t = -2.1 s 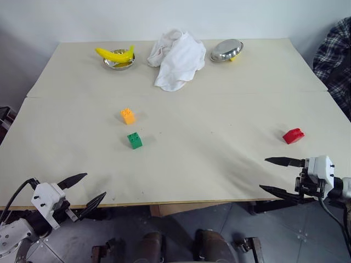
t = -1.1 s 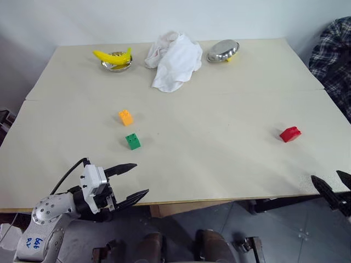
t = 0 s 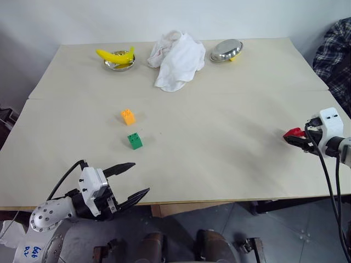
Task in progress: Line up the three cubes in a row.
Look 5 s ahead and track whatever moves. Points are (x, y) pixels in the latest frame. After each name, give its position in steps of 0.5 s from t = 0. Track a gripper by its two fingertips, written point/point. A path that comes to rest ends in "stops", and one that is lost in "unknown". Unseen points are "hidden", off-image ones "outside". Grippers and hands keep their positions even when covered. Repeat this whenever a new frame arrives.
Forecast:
red cube: (293, 135) (271, 140) (244, 145) (228, 149) (229, 149) (230, 149) (230, 149) (231, 149) (233, 150) (236, 150) (237, 150)
green cube: (135, 141) (135, 141) (135, 141) (135, 141) (137, 140) (138, 140) (138, 140) (138, 139) (159, 140) (197, 146) (208, 150)
orange cube: (128, 117) (128, 117) (128, 117) (128, 117) (130, 116) (131, 116) (131, 116) (131, 115) (134, 114) (138, 113) (138, 113)
left gripper: (136, 163)/(150, 188) (135, 160)/(149, 186) (133, 157)/(147, 182) (125, 156)/(140, 178) (89, 161)/(111, 175) (71, 159)/(95, 167) (120, 127)/(134, 145) (136, 127)/(145, 144) (161, 133)/(166, 145) (201, 139)/(202, 152) (210, 140)/(212, 155)
right gripper: (300, 131)/(284, 137) (273, 135)/(266, 143) (245, 139)/(243, 150) (230, 141)/(231, 160) (241, 143)/(238, 166) (248, 144)/(243, 171) (243, 144)/(241, 171) (240, 151)/(240, 180) (254, 155)/(253, 185) (268, 160)/(266, 189) (268, 160)/(265, 189)

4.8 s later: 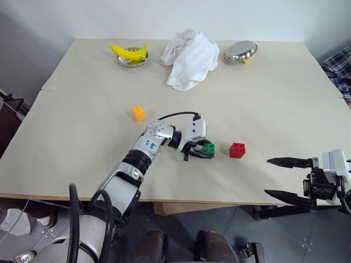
red cube: (237, 151) (236, 150) (235, 150) (230, 148) stops
green cube: (208, 150) (208, 149) (207, 147) (202, 147) stops
orange cube: (139, 113) (137, 113) (136, 113) (131, 115) (134, 114) (131, 115) (133, 114) (139, 118) (166, 130) (180, 146) (178, 147)
left gripper: (212, 143)/(214, 156) (208, 136)/(209, 154) (203, 130)/(205, 152) (128, 124)/(140, 144) (88, 146)/(110, 155) (114, 111)/(133, 122) (125, 106)/(139, 119) (138, 112)/(146, 120) (169, 123)/(171, 136) (176, 140)/(179, 153) (140, 143)/(147, 160)
right gripper: (267, 161)/(264, 190) (270, 159)/(267, 187) (274, 158)/(269, 185) (258, 138)/(252, 164) (253, 136)/(246, 162) (253, 140)/(247, 166) (252, 142)/(244, 167) (257, 146)/(249, 172) (271, 147)/(264, 174) (275, 155)/(270, 183) (273, 154)/(269, 182)

